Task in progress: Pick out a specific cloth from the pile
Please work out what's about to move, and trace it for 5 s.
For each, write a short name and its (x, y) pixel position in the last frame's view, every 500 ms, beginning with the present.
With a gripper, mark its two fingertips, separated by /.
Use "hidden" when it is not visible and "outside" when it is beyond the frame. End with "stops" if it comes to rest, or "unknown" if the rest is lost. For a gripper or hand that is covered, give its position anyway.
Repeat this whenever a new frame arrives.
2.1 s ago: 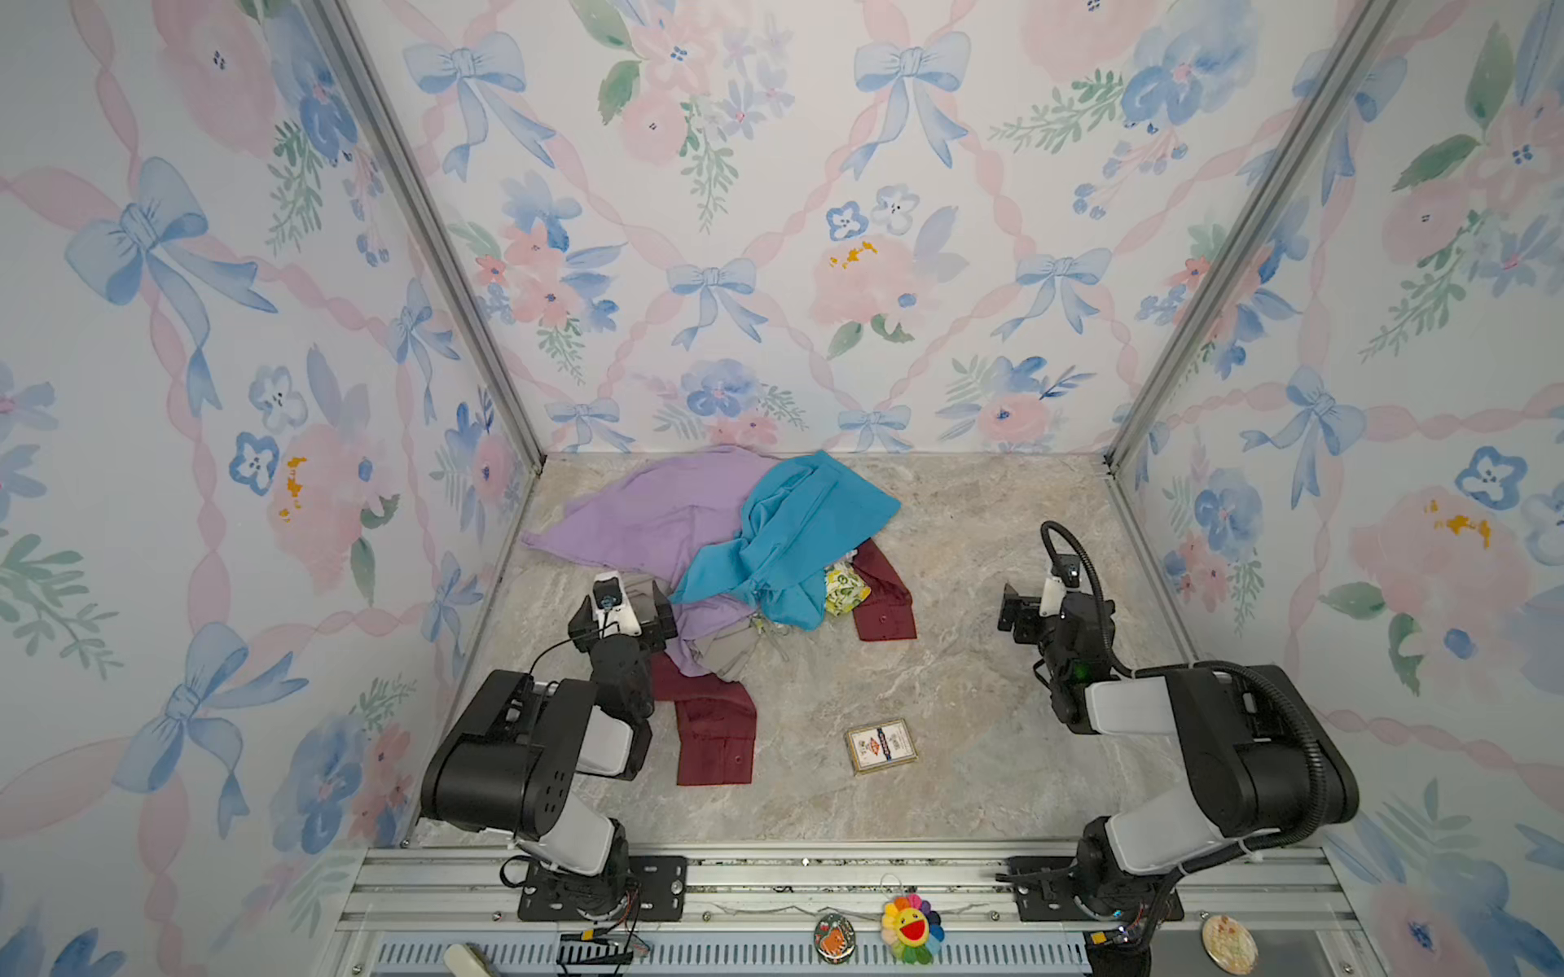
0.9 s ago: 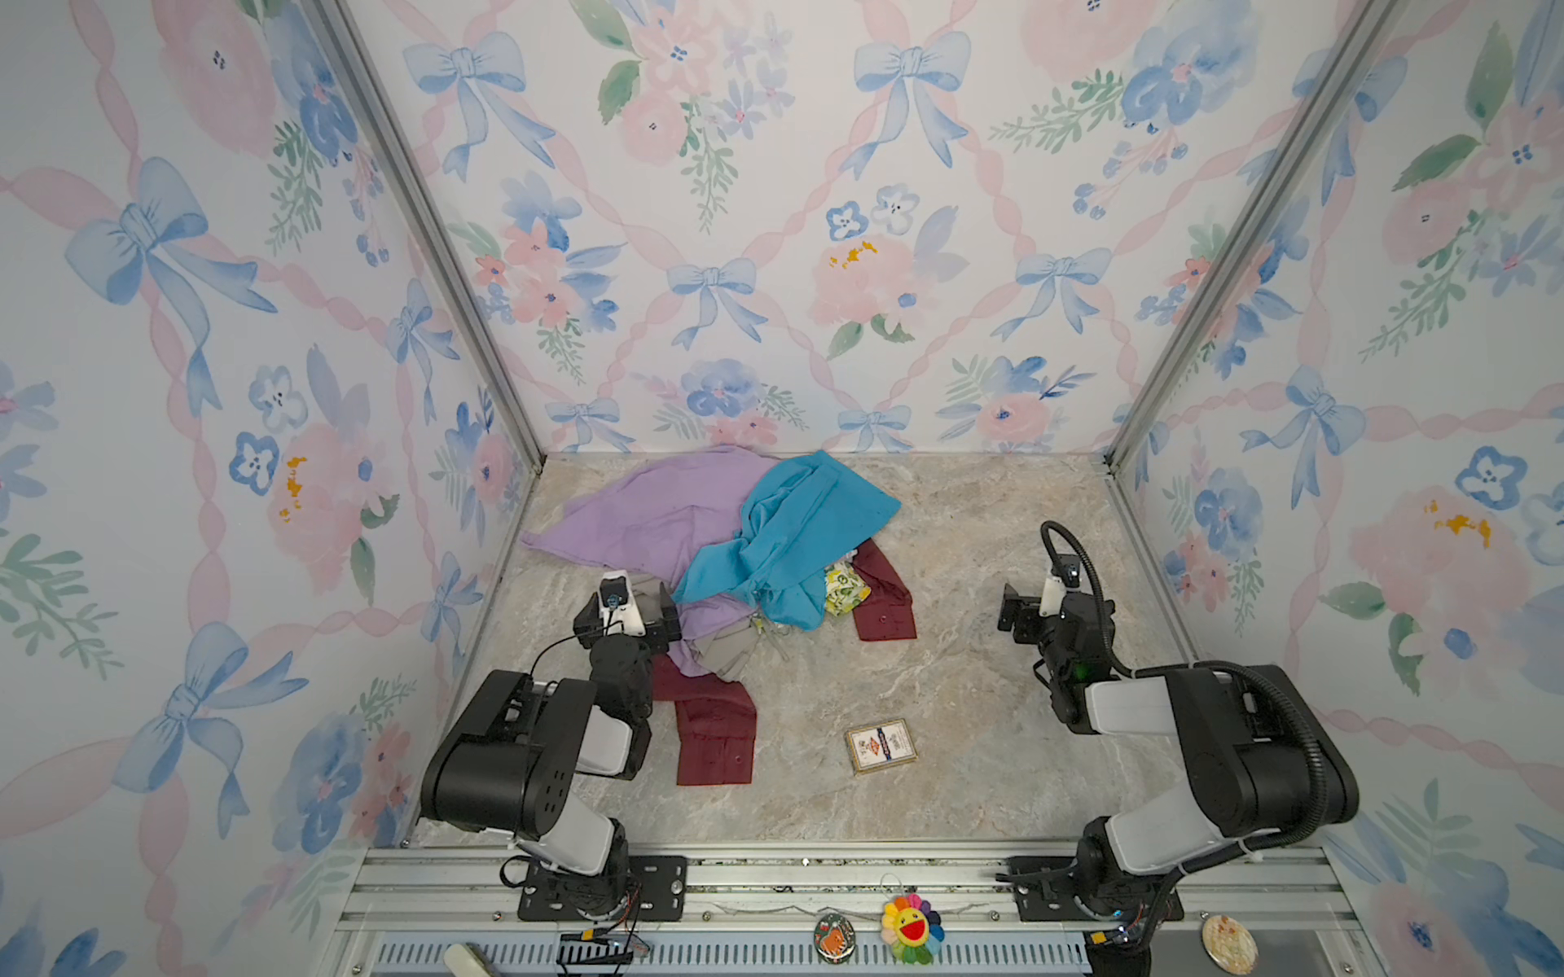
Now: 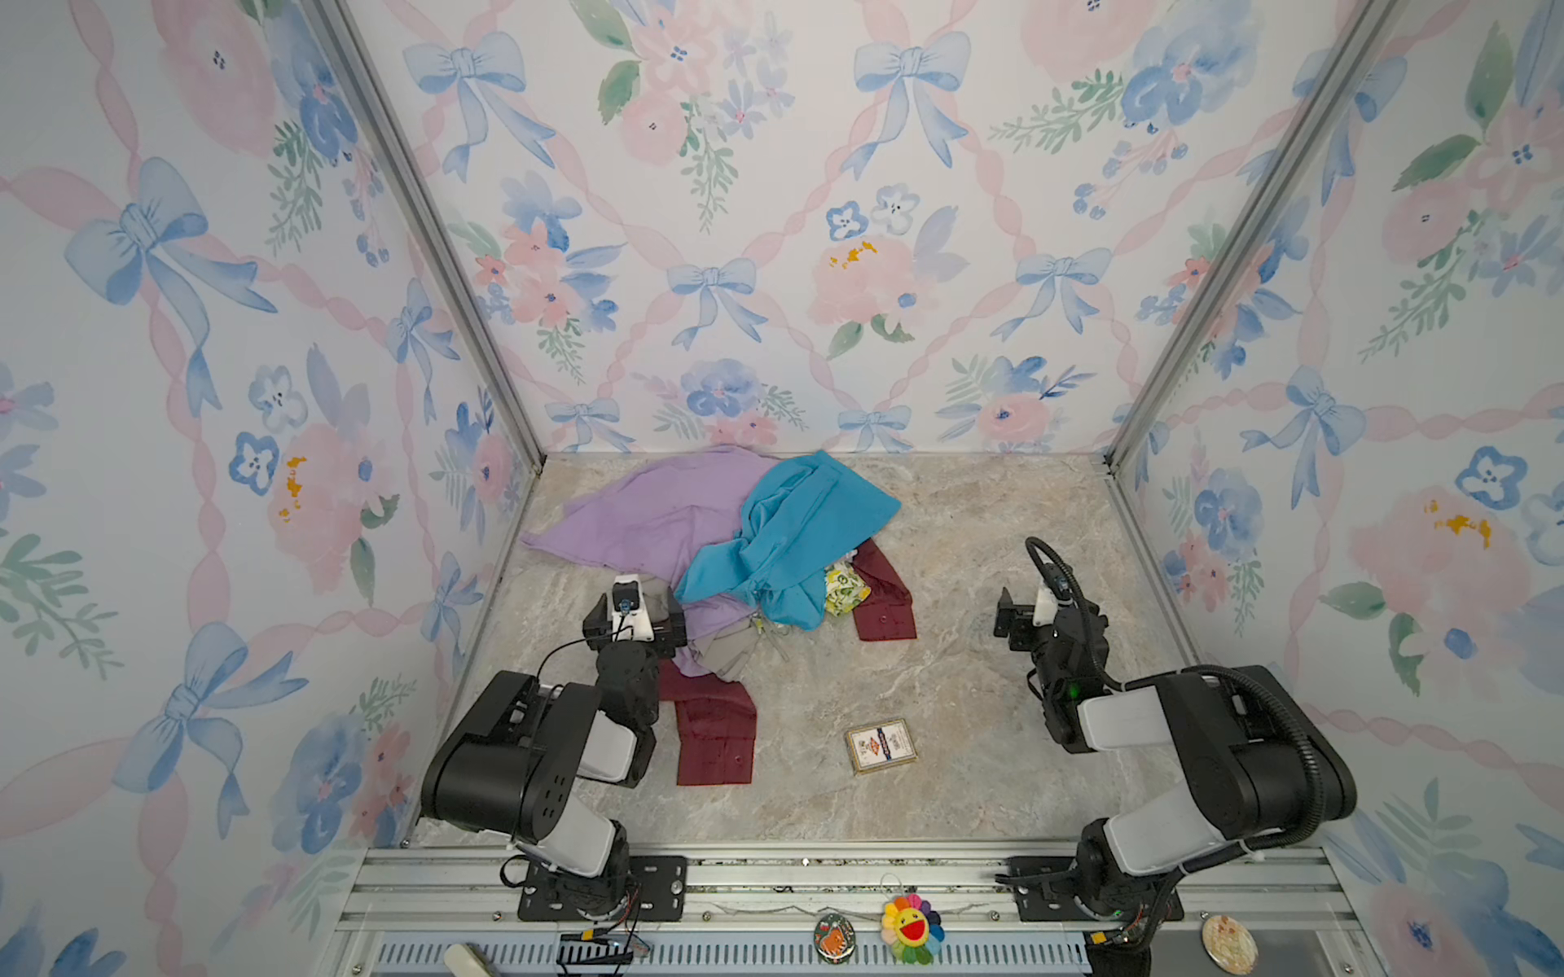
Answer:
maroon shirt: (745, 650) (745, 650) (745, 650) (745, 650) (745, 650) (745, 650) (745, 650) (745, 650) (745, 649) (740, 635) (723, 616)
teal cloth: (792, 535) (792, 535) (792, 535) (792, 535) (792, 535) (792, 535) (792, 535) (792, 535) (791, 534) (778, 540) (750, 579)
robot's left gripper: (610, 596)/(671, 592) (613, 587)/(676, 584) (592, 555)/(659, 544) (581, 549)/(648, 530) (579, 549)/(642, 526) (589, 548)/(649, 528) (679, 520)/(732, 522) (755, 536)/(804, 555) (750, 538)/(800, 556) (723, 526)/(776, 539) (683, 491)/(739, 498)
robot's right gripper: (1004, 592)/(1065, 593) (1002, 604)/(1065, 604) (999, 597)/(1064, 597) (971, 554)/(1041, 550) (904, 560)/(972, 550) (868, 580)/(930, 573) (887, 556)/(932, 568) (876, 569)/(911, 580) (882, 578)/(883, 578) (827, 464)/(828, 464) (791, 303)/(793, 303)

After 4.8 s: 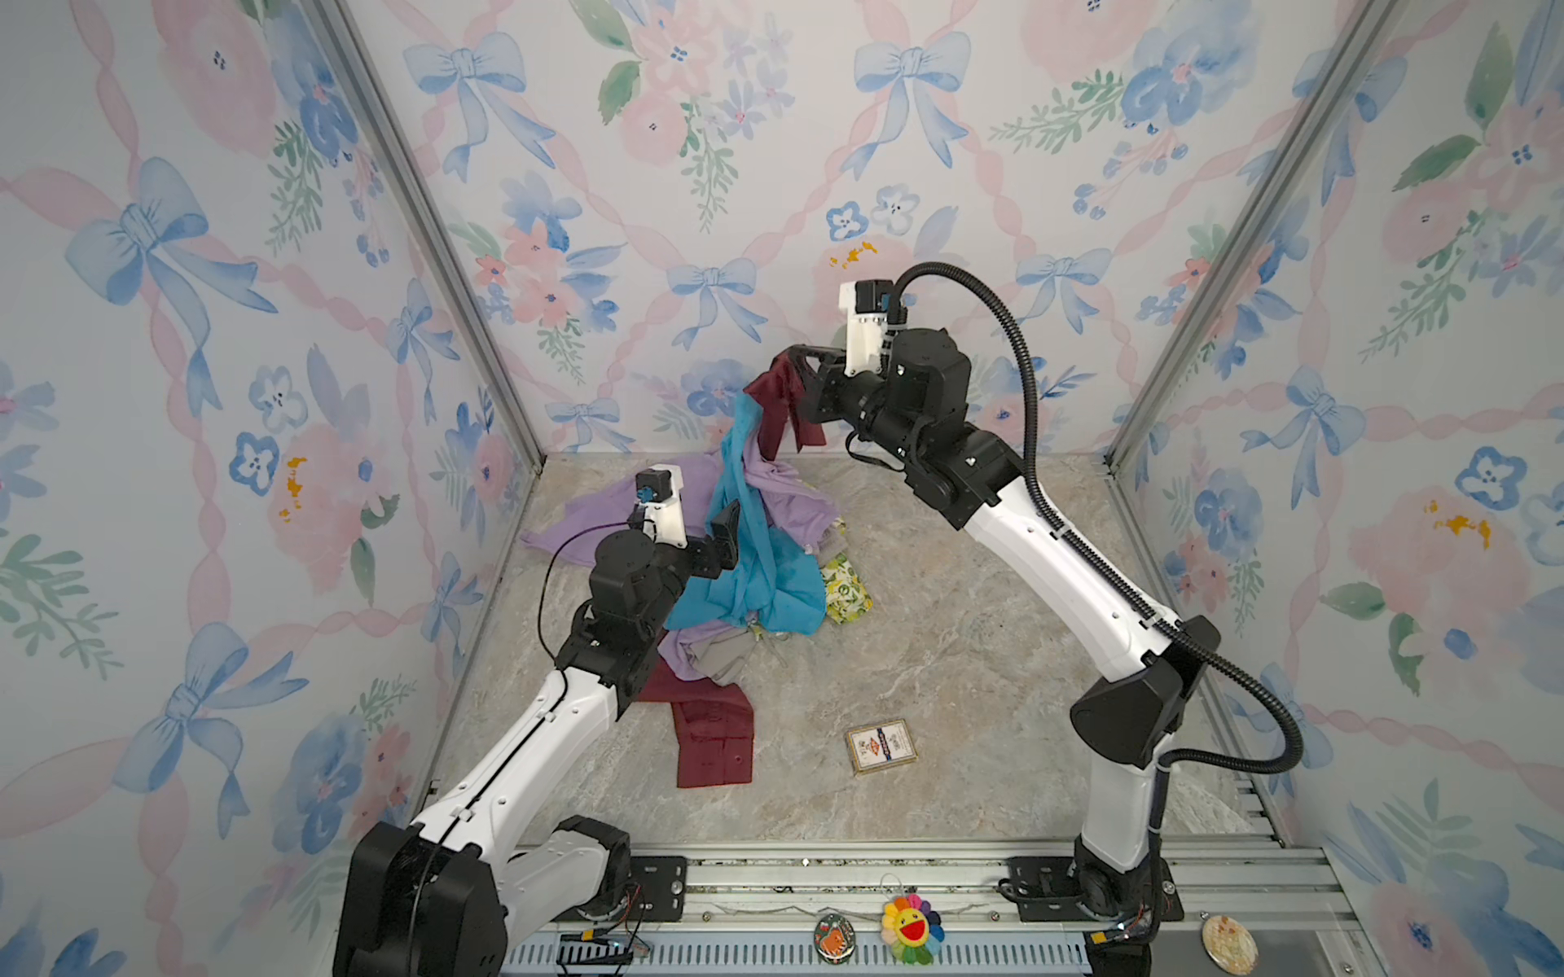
maroon shirt: (728, 616) (713, 616) (713, 620) (715, 606) (711, 569) (700, 576) (690, 589) (688, 589) (711, 518) stops
teal cloth: (755, 554) (740, 628) (736, 626) stops
lavender cloth: (687, 528) (692, 552) (692, 552) (698, 551) (719, 545) (723, 545) (723, 546) stops
grey cloth: (736, 635) (753, 628) (753, 628) (757, 617) (772, 586) stops
robot's left gripper: (681, 498)/(737, 505) (710, 475)/(765, 485) (742, 461)/(791, 471) (757, 386)/(759, 386) (769, 291)/(771, 291) (760, 319)/(762, 319) (734, 359)/(736, 359) (696, 396)/(699, 396) (678, 435)/(715, 432) (735, 433)/(782, 443) (770, 386)/(773, 386)
robot's right gripper: (794, 349)/(796, 348) (766, 358)/(767, 357) (769, 376)/(770, 376) (847, 431)/(849, 431) (792, 420)/(793, 420) (743, 437)/(773, 432) (720, 422)/(732, 417) (733, 412)/(734, 412) (773, 319)/(775, 319) (766, 298)/(768, 297) (793, 363)/(795, 362)

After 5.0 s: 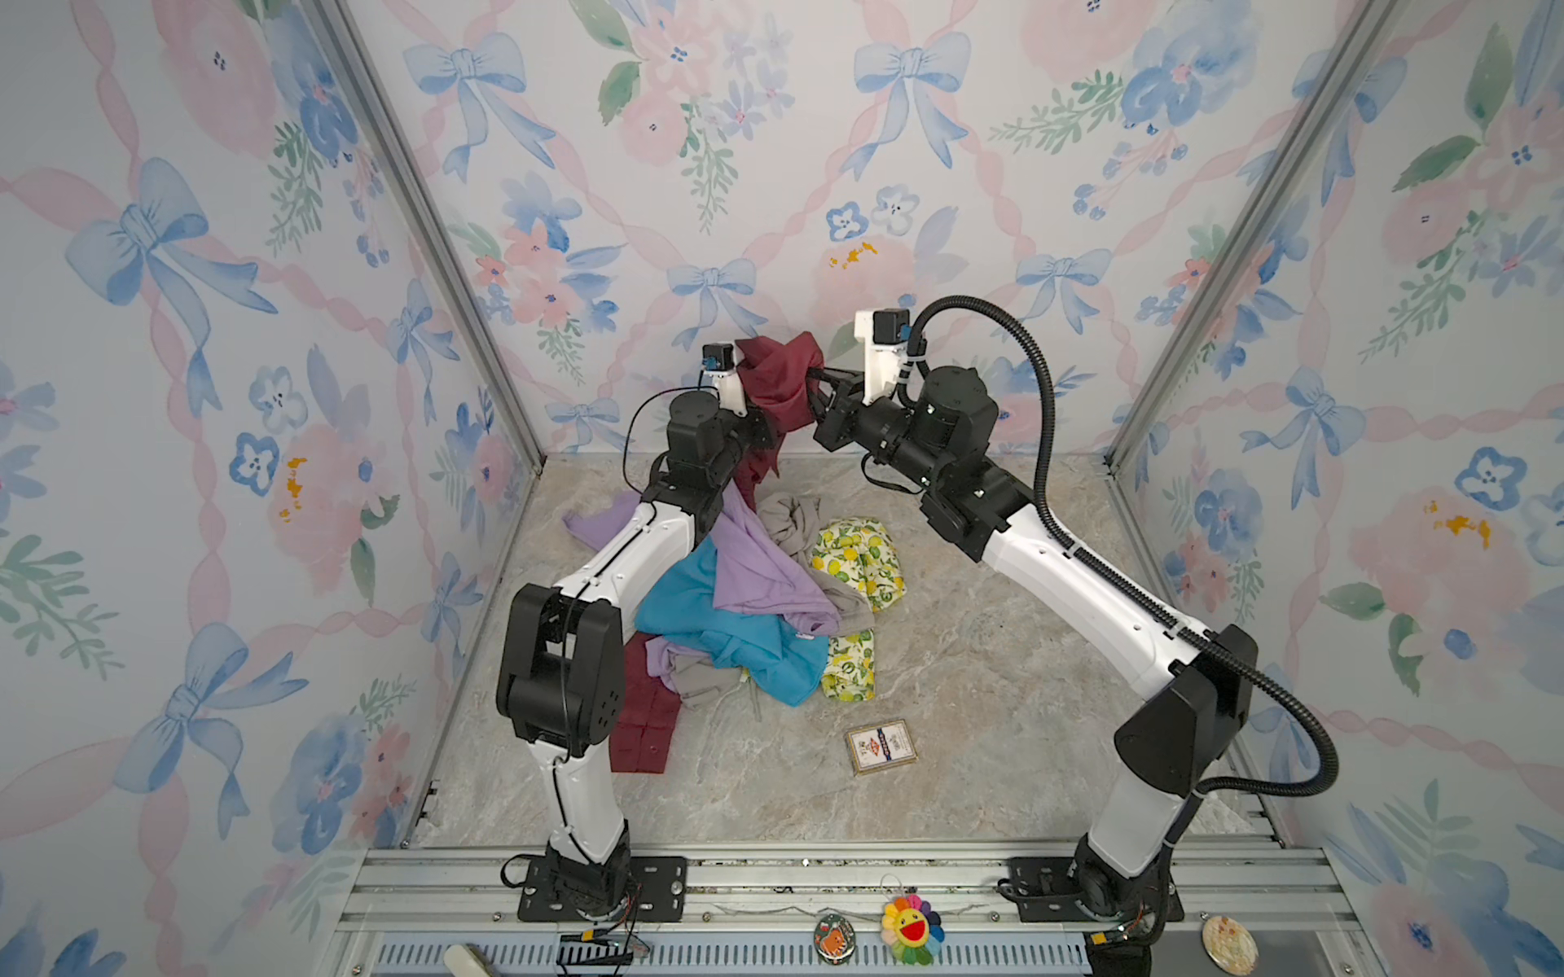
maroon shirt: (713, 523) (754, 409) (762, 399) (767, 437) (782, 442) (775, 454) (794, 432) (845, 390) (1021, 346) (1139, 355) (1127, 414)
robot's left gripper: (769, 383)/(771, 383) (777, 283)/(780, 283) (815, 298)/(818, 299) (783, 348)/(785, 348) (784, 354)/(785, 355) (782, 386)/(784, 387) (751, 408)/(753, 408) (747, 419)/(787, 422) (791, 437)/(841, 448) (843, 464)/(896, 494) (820, 499)/(873, 530)
robot's right gripper: (798, 367)/(801, 367) (833, 388)/(834, 387) (770, 382)/(772, 382) (768, 463)/(784, 458) (753, 478)/(795, 453) (755, 425)/(766, 419) (830, 333)/(831, 333) (892, 246)/(894, 246) (1105, 162)/(1106, 163) (1249, 168)/(1250, 169) (1219, 241)/(1221, 242)

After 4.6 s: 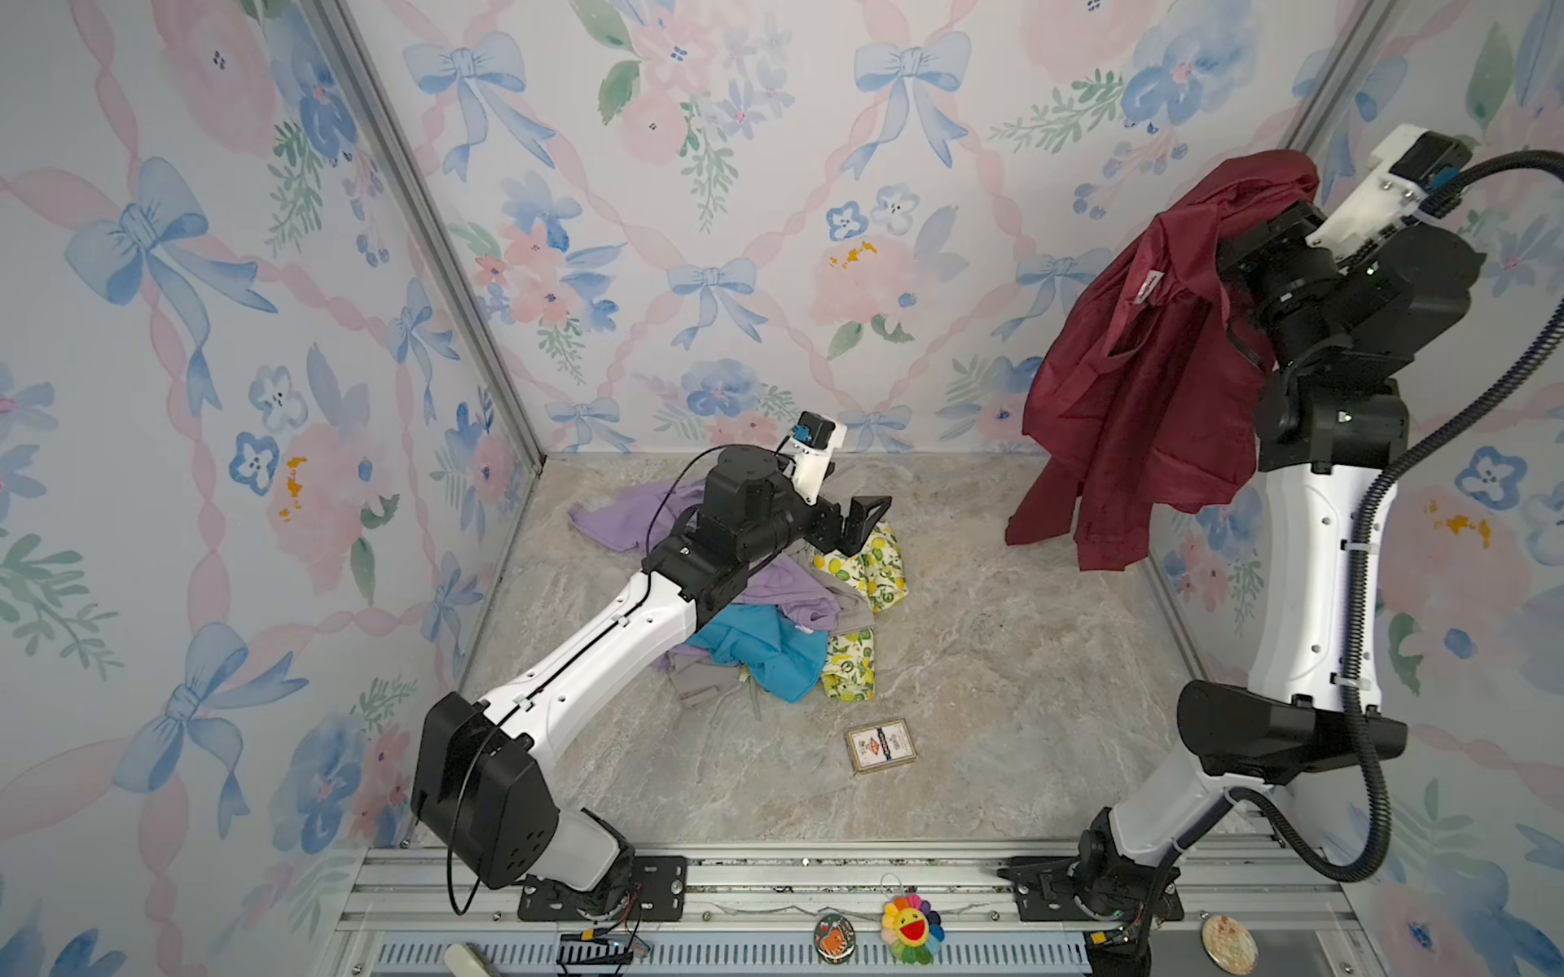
maroon shirt: (1158, 361) (1115, 433) (1075, 500) (1051, 546) (1034, 547) (1033, 520) stops
robot's left gripper: (834, 469)/(888, 502) (814, 509)/(867, 540) (758, 504)/(813, 525) (689, 499)/(747, 504) (666, 490)/(724, 493) (662, 497)/(719, 497) (660, 501)/(717, 501) (660, 501)/(719, 501) (621, 530)/(685, 517) (586, 580)/(647, 560) (592, 599)/(654, 584)
robot's right gripper: (1249, 180)/(1250, 181) (1197, 276)/(1198, 277) (1122, 435)/(1123, 436) (1069, 512)/(1071, 513) (1027, 526)/(1028, 526) (1013, 505)/(1020, 508) (995, 472)/(1022, 487) (1023, 423)/(1069, 451) (1014, 502)/(1081, 510) (1022, 596)/(1088, 601) (1016, 594)/(1079, 599)

